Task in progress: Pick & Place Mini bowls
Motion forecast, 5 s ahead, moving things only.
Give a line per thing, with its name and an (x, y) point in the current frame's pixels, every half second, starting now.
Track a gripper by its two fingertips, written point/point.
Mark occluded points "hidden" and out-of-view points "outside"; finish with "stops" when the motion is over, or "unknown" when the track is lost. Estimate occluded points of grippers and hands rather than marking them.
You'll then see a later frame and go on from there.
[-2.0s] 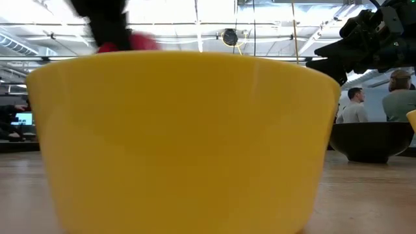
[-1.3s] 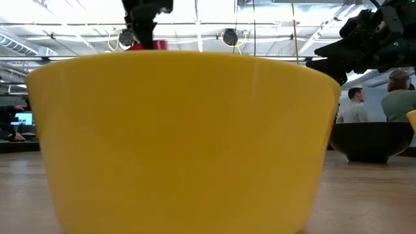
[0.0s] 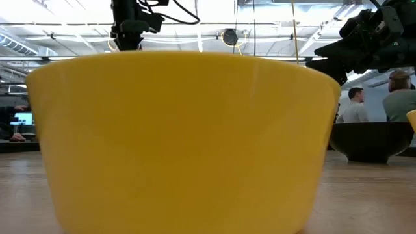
black mini bowl: (370, 141) (370, 141) (370, 141) (370, 141) (370, 141) (370, 141) (370, 141) (370, 141) (370, 141) (376, 141) (381, 141)
robot's left gripper: (132, 68)/(132, 68) (127, 75)/(127, 76) (128, 74)/(132, 75) (151, 56)/(159, 51) (185, 28)/(189, 20) (184, 10)/(187, 1) stops
robot's right gripper: (313, 60)/(306, 71) (313, 60)/(306, 71) (313, 60)/(306, 71) (313, 60)/(306, 71) (312, 52)/(306, 64) (301, 60)/(297, 73) (303, 110)/(307, 112) (298, 128)/(301, 125) (305, 146)/(305, 140) (297, 148)/(297, 148) (275, 133)/(275, 133)

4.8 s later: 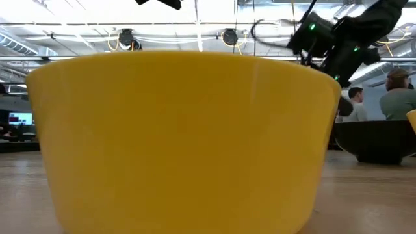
robot's left gripper: (183, 8)/outside (183, 8)/outside (181, 5)/outside (181, 7)/outside (202, 47)/(203, 42) (219, 113)/(217, 117) (216, 141)/(215, 146) (215, 110)/(215, 110) (193, 37)/(193, 37) (178, 68)/(180, 68) (173, 79)/(174, 80)
robot's right gripper: (284, 142)/(284, 142) (246, 131)/(246, 131) (232, 142)/(231, 141) (243, 104)/(238, 107) (296, 51)/(288, 61) (320, 52)/(310, 63) (326, 65)/(316, 75) (326, 66)/(316, 75) (325, 65)/(316, 74) (327, 67)/(317, 75) (328, 70)/(319, 78)

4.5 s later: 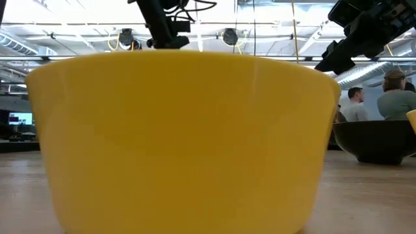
black mini bowl: (381, 141) (381, 141) (381, 141) (381, 141) (381, 141) (381, 141) (381, 141) (378, 141) (361, 140) (351, 139) hidden
robot's left gripper: (178, 68)/(180, 68) (173, 79)/(174, 80) (173, 83)/(174, 83) (173, 83)/(174, 84) (171, 80)/(175, 82) (172, 64)/(179, 64) (188, 50)/(192, 43) (190, 40)/(194, 31) (190, 39)/(194, 30) (190, 39)/(193, 30) (181, 43)/(184, 34)
robot's right gripper: (327, 67)/(317, 75) (328, 70)/(319, 78) (328, 70)/(319, 78) (328, 70)/(319, 78) (328, 70)/(318, 78) (328, 68)/(319, 78) (382, 83)/(364, 98) (394, 132)/(374, 135) (387, 151)/(374, 148) (346, 137)/(345, 137) (265, 133)/(265, 133)

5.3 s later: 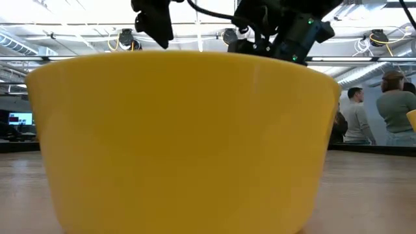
robot's left gripper: (170, 48)/(173, 39) (167, 49)/(171, 40) (184, 53)/(184, 46) (212, 91)/(204, 92) (216, 135)/(208, 142) (210, 125)/(210, 126) (200, 43)/(200, 43) (177, 62)/(177, 62) (170, 70)/(170, 70) (169, 80)/(169, 81) (168, 81)/(169, 82)
robot's right gripper: (240, 139)/(240, 139) (244, 143)/(239, 140) (284, 61)/(276, 67) (333, 8)/(317, 23) (338, 13)/(322, 28) stops

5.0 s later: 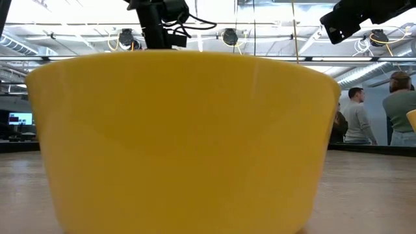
robot's left gripper: (168, 81)/(169, 82) (166, 78)/(170, 80) (175, 53)/(181, 55) (187, 41)/(193, 40) (191, 34)/(196, 32) (192, 32)/(197, 29) (191, 32)/(197, 29) (192, 33)/(199, 28) (167, 45)/(173, 41) (159, 42)/(165, 38) (157, 41)/(163, 37)
robot's right gripper: (337, 15)/(322, 28) (337, 15)/(322, 28) (336, 10)/(321, 23) (347, 66)/(336, 74) outside outside outside (392, 149)/(392, 149) (270, 125)/(270, 125) (219, 141)/(219, 141) (222, 145)/(219, 145)

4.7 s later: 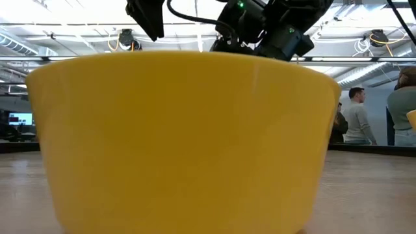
robot's left gripper: (158, 41)/(163, 37) (157, 41)/(163, 37) (172, 45)/(174, 39) (201, 67)/(196, 62) (200, 128)/(195, 133) (193, 141)/(191, 144) (205, 81)/(205, 81) (152, 46)/(152, 46) (130, 67)/(130, 68) (134, 78)/(134, 78) (134, 79)/(134, 79)
robot's right gripper: (219, 147)/(219, 147) (224, 122)/(219, 124) (289, 31)/(277, 43) (325, 38)/(311, 53) (326, 42)/(312, 56) (325, 44)/(312, 57) (325, 46)/(313, 57) (321, 34)/(310, 46) (321, 39)/(309, 50) stops

